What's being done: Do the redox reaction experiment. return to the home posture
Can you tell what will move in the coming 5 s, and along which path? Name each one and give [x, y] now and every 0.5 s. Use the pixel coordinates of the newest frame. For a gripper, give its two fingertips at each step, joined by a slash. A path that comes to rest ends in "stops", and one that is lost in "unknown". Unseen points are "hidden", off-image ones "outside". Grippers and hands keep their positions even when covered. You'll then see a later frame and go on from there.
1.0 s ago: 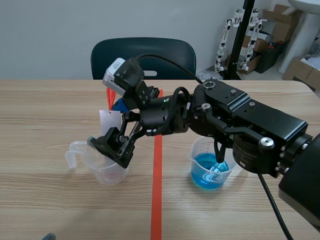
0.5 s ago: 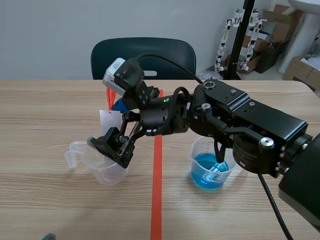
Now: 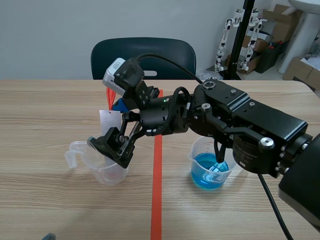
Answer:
robot's left gripper: outside/[44, 237] outside outside outside outside/[20, 111] outside/[13, 95] outside/[34, 112] outside/[50, 131] [1, 67]/[53, 129] [3, 67]/[55, 130] [3, 67]/[55, 130]
robot's right gripper: [94, 139]/[116, 110] [94, 139]/[116, 110] [84, 84]/[112, 56] [120, 20]/outside [196, 60]/[229, 28] [215, 63]/[257, 24] [246, 65]/[301, 25] [268, 44]/outside [280, 42]/outside [278, 71]/outside [275, 98]/outside

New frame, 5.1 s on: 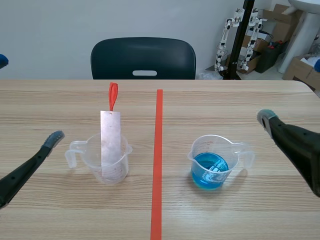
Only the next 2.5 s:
robot's right gripper: [272, 110]/outside [269, 117]/outside stops

